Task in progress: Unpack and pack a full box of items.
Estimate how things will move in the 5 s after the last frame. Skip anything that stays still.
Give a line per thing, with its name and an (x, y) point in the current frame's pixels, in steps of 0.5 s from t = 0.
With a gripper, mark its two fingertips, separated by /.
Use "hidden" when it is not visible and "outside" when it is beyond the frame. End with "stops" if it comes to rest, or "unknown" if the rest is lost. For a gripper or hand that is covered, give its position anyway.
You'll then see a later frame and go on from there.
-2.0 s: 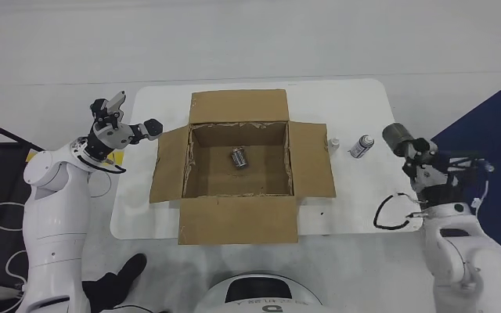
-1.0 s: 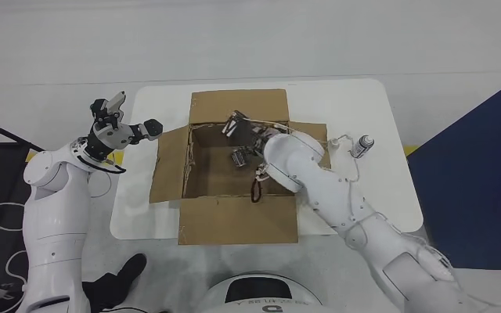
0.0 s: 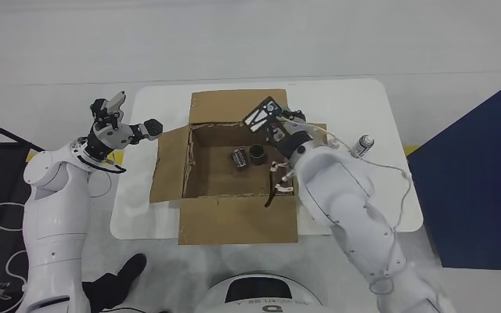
spray can: (362, 146) (362, 146) (362, 146) (362, 146) (366, 144) (370, 138) (319, 150) (269, 162) hidden hidden (261, 167)
robot's right gripper: (261, 120)/(281, 103) (343, 120)/(392, 111) (344, 131)/(396, 127) (347, 141)/(392, 140) (350, 138)/(377, 136) (381, 123)/(394, 121) (308, 143)/(320, 133) (249, 163)/(258, 153) (244, 164)/(252, 155) (245, 167)/(259, 152) (247, 163)/(266, 145)

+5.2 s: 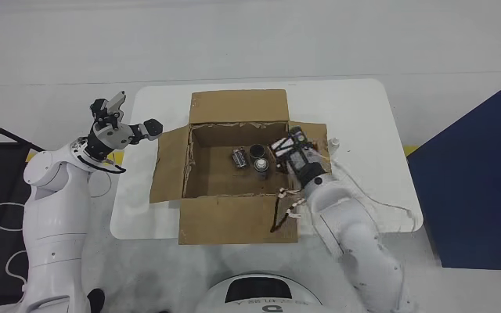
small white bottle: (331, 148) (331, 148) (331, 148) (330, 149) (321, 152) (297, 158) hidden hidden (256, 185) stops
robot's right gripper: (268, 147)/(299, 129) (335, 137)/(378, 131) (319, 145)/(364, 138) (323, 145)/(347, 141) (339, 140)/(347, 139) (295, 155)/(304, 149) (229, 175)/(235, 167) (221, 174)/(228, 164) (213, 185)/(245, 140) (313, 149)/(363, 128) (328, 166)/(369, 147)

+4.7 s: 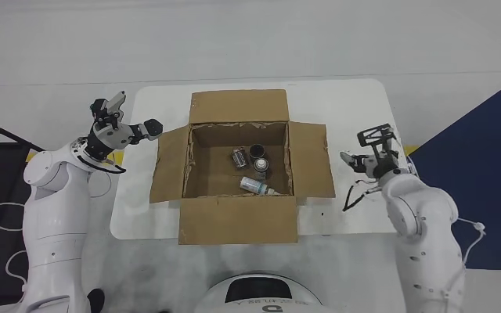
robot's left gripper: (163, 126)/(121, 92) (163, 126)/(121, 92) (162, 126)/(120, 92) (132, 153)/(104, 123) (154, 162)/(144, 129) (147, 132)/(112, 104) (146, 147)/(128, 117) (162, 154)/(147, 124) (152, 158)/(133, 127) (168, 144)/(140, 115) (193, 128)/(175, 96)
robot's right gripper: (338, 154)/(386, 139) (310, 170)/(343, 146) (302, 161)/(339, 134) (259, 178)/(297, 140) (254, 176)/(292, 140) (258, 178)/(296, 142) (260, 175)/(295, 141) (262, 165)/(306, 131) (286, 164)/(332, 132) (288, 163)/(335, 131) (289, 172)/(332, 136)

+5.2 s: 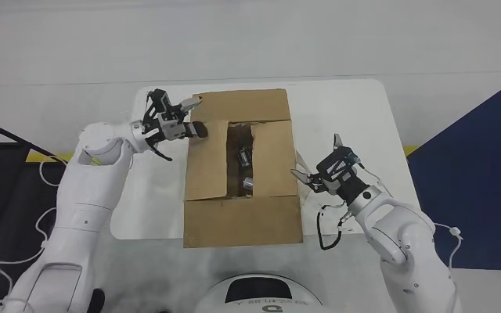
brown cardboard box: (241, 167) (241, 167) (241, 167) (241, 166) (240, 177) (241, 180) (243, 180) (243, 180) (243, 172) (243, 164) (243, 164)
robot's left gripper: (207, 130)/(199, 97) (199, 109)/(179, 75) (183, 116)/(160, 81) (194, 91)/(167, 54) (204, 121)/(181, 79) (199, 108)/(172, 66) (190, 135)/(157, 98) (183, 130)/(145, 92) (173, 130)/(134, 92) (165, 131)/(122, 94) (168, 131)/(125, 95)
robot's right gripper: (289, 172)/(332, 136) (289, 172)/(332, 136) (289, 172)/(332, 136) (289, 172)/(332, 136) (289, 172)/(332, 136) (289, 172)/(332, 136) (296, 181)/(336, 144) (301, 218)/(326, 176) (284, 213)/(309, 171) (285, 168)/(323, 147) (283, 155)/(327, 140)

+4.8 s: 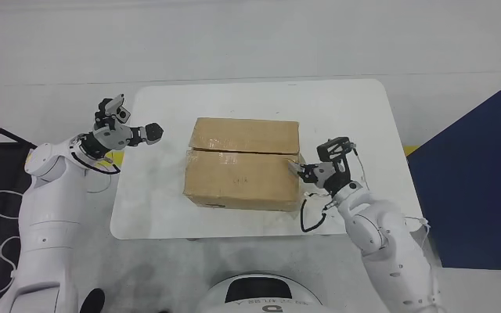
brown cardboard box: (243, 164) (243, 164) (232, 161) (220, 158) stops
robot's left gripper: (163, 132)/(120, 95) (177, 129)/(137, 92) (181, 131)/(148, 94) (175, 126)/(137, 92) (186, 120)/(162, 85) (189, 123)/(169, 88) (188, 126)/(166, 91) (186, 127)/(164, 93) (186, 128)/(166, 94) (170, 118)/(138, 87) (149, 135)/(111, 108)
robot's right gripper: (283, 161)/(324, 142) (290, 148)/(336, 138) (294, 170)/(338, 156) (264, 165)/(309, 149) (298, 165)/(350, 158) (296, 171)/(346, 161) (271, 180)/(314, 161) (273, 152)/(320, 146) (294, 151)/(346, 151) (280, 157)/(339, 158) (271, 140)/(330, 143)

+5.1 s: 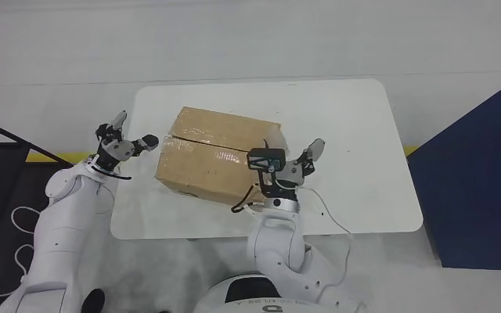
robot's left gripper: (158, 139)/(123, 111) (177, 141)/(152, 110) (168, 129)/(135, 100) (190, 127)/(161, 101) (195, 140)/(178, 109) (193, 140)/(177, 109) (193, 140)/(177, 109) (191, 139)/(174, 108) (191, 139)/(174, 107) (189, 135)/(169, 103) (176, 125)/(146, 93)
robot's right gripper: (263, 139)/(321, 140) (236, 140)/(291, 136) (276, 141)/(336, 144) (290, 149)/(350, 153) (301, 153)/(361, 159) (294, 170)/(345, 163) (283, 182)/(327, 168) (278, 155)/(328, 151) (281, 148)/(334, 151) (270, 152)/(318, 149) (263, 152)/(302, 142)

